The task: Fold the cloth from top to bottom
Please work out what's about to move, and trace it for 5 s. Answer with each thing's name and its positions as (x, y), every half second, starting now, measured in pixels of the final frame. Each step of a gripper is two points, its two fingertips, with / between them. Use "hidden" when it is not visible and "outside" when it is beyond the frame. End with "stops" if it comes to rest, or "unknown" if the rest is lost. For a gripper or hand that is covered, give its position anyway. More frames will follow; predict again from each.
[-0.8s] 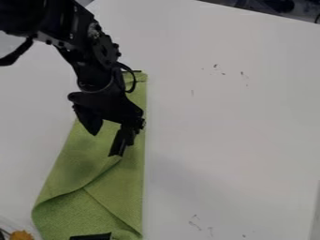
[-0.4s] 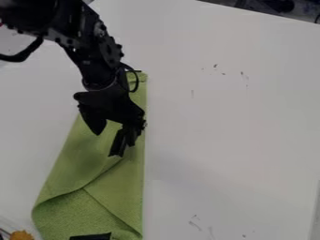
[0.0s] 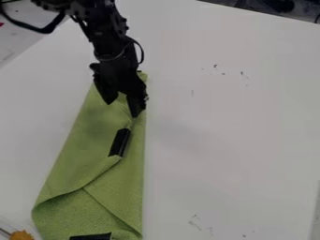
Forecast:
green cloth: (101, 166) (101, 166) (101, 166) (101, 163) (102, 158) (100, 156) (98, 175) (98, 180) stops
black robot gripper: (109, 104)/(135, 117) (115, 74)/(135, 87) (118, 62)/(134, 74) (123, 70)/(134, 77) (125, 65)/(130, 68) (115, 60)/(121, 60) (94, 108)/(102, 107) (93, 141)/(102, 141) (83, 148)/(103, 152) (74, 155)/(103, 163) (69, 160)/(103, 169)

